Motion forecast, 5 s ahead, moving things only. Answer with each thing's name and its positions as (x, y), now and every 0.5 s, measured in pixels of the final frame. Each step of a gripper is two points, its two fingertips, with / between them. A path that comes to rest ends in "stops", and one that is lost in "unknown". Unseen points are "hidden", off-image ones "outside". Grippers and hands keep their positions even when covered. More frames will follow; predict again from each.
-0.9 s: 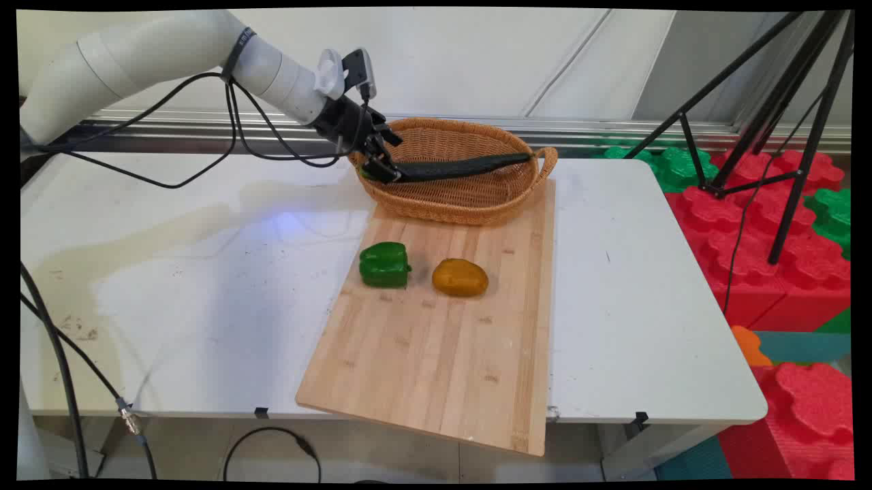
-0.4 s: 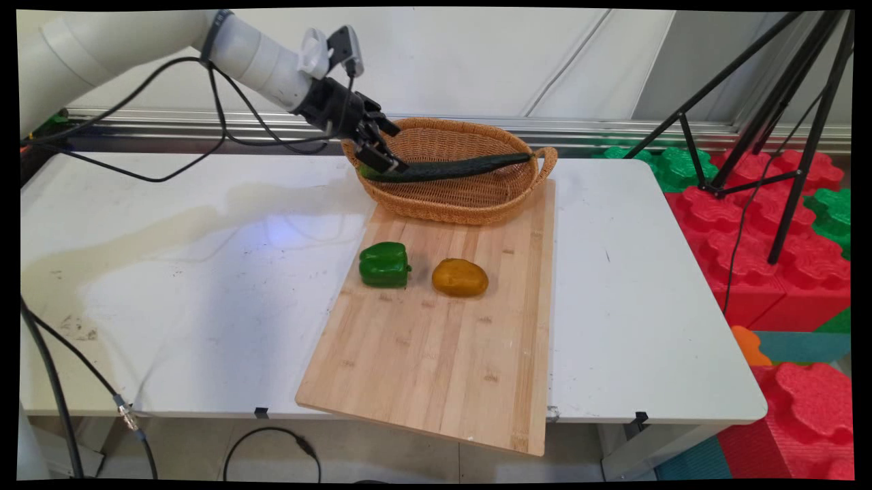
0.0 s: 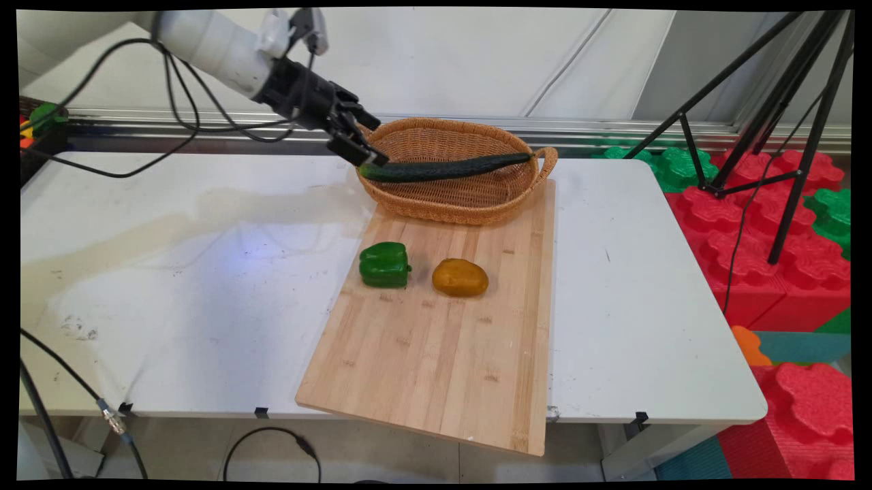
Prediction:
yellow-brown mango: (461, 278) (461, 278) (461, 278) (461, 278) (461, 278) (461, 278) (461, 278) (461, 278) (461, 277) (463, 273) (464, 261)
black robot gripper: (384, 161)/(377, 124) (350, 163)/(348, 124) (315, 167)/(319, 125) (301, 174)/(309, 128) (331, 200)/(339, 151) (377, 236)/(384, 185) (422, 266)/(426, 216) (447, 286)/(451, 238) (458, 295)/(462, 251) (467, 290)/(466, 255) (467, 279)/(466, 244)

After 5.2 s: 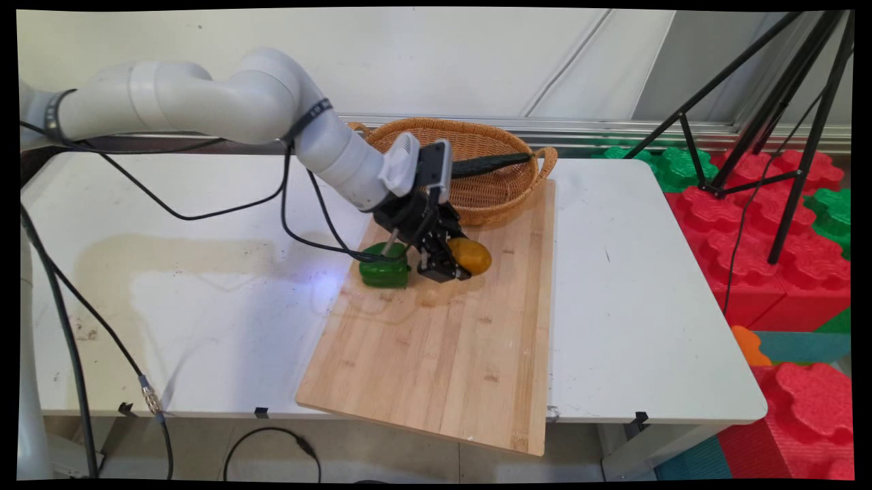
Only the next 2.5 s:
yellow-brown mango: (465, 256) (443, 212) (421, 169) (396, 128) (390, 120) (396, 125)
black robot gripper: (467, 275)/(466, 240) (446, 233)/(445, 198) (425, 191)/(424, 157) (401, 148)/(398, 119) (397, 138)/(393, 112) (403, 142)/(398, 117)

